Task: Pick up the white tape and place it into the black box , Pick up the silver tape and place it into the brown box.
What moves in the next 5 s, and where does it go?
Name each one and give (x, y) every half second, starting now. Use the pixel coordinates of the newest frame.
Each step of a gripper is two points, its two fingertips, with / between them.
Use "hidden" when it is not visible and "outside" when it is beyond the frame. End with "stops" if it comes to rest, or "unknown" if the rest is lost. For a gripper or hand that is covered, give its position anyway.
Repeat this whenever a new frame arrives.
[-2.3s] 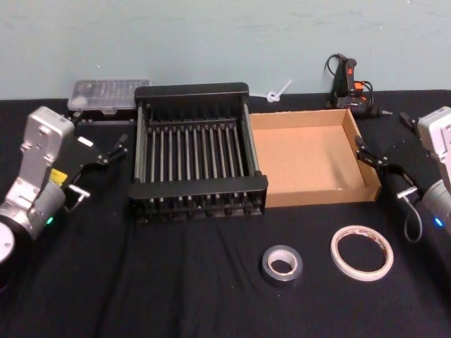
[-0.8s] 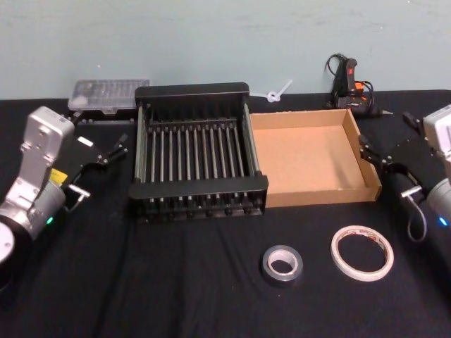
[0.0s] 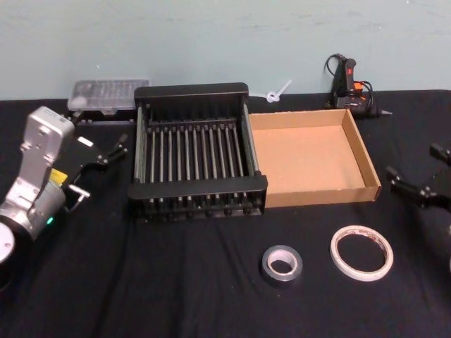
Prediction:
robot's right gripper: (388, 168)/(429, 148) (375, 209)/(413, 190) (367, 224)/(402, 205) (360, 232)/(395, 213) (354, 238)/(388, 219) (353, 241)/(386, 223) (353, 242)/(386, 223) (353, 241)/(387, 223) (357, 239)/(382, 225) (365, 235)/(375, 229) (370, 234)/(373, 232)

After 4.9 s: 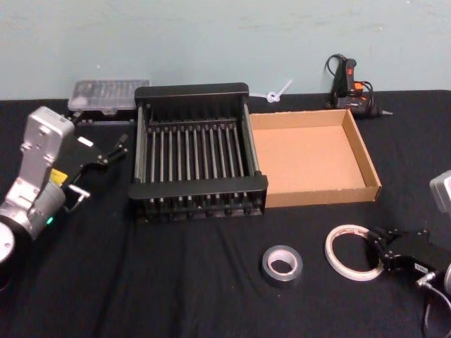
white tape roll: (356, 252) (356, 252) (353, 249) (341, 215) (322, 186) (303, 156) (270, 150) (237, 144) (227, 153) (223, 166) (222, 171)
robot's right gripper: (370, 234)/(373, 232) (370, 234)/(373, 232) (367, 230)/(371, 228) (356, 197)/(360, 195) (345, 162)/(349, 160) (320, 138)/(323, 136) (277, 124)/(281, 122) (250, 125)/(254, 123) (241, 126)/(245, 123) (237, 127)/(247, 120) (229, 132)/(255, 116)

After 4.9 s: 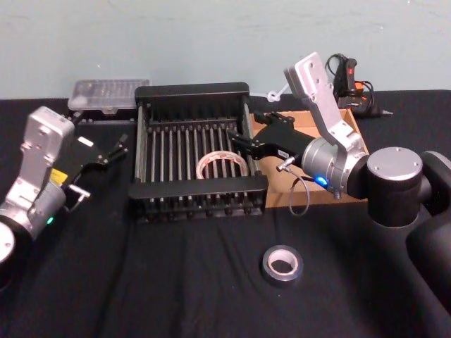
robot's right gripper: (230, 131)/(253, 116) (226, 134)/(258, 114) (242, 135)/(275, 115) (280, 158)/(312, 135) (282, 207)/(313, 181) (279, 244)/(308, 217) (278, 258)/(307, 230) (278, 264)/(305, 236) (278, 264)/(305, 236) (282, 260)/(301, 241) (289, 254)/(296, 247)

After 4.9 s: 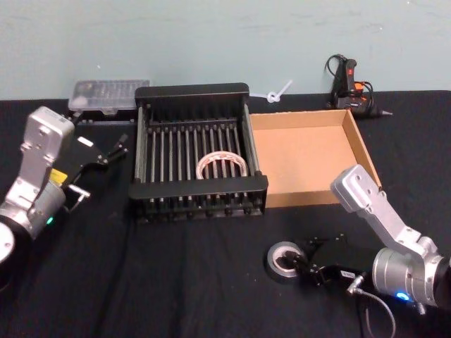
silver tape roll: (287, 263) (289, 265) (296, 242) (320, 185) (329, 160) (330, 155) (326, 171) stops
robot's right gripper: (288, 255)/(296, 246) (290, 253)/(296, 248) (298, 230)/(304, 225) (328, 168)/(335, 165) (337, 145)/(344, 142) (337, 146)/(344, 143) (327, 148)/(349, 140) (320, 151)/(357, 137) (327, 135)/(367, 119) (337, 152)/(378, 132) (339, 154)/(381, 135)

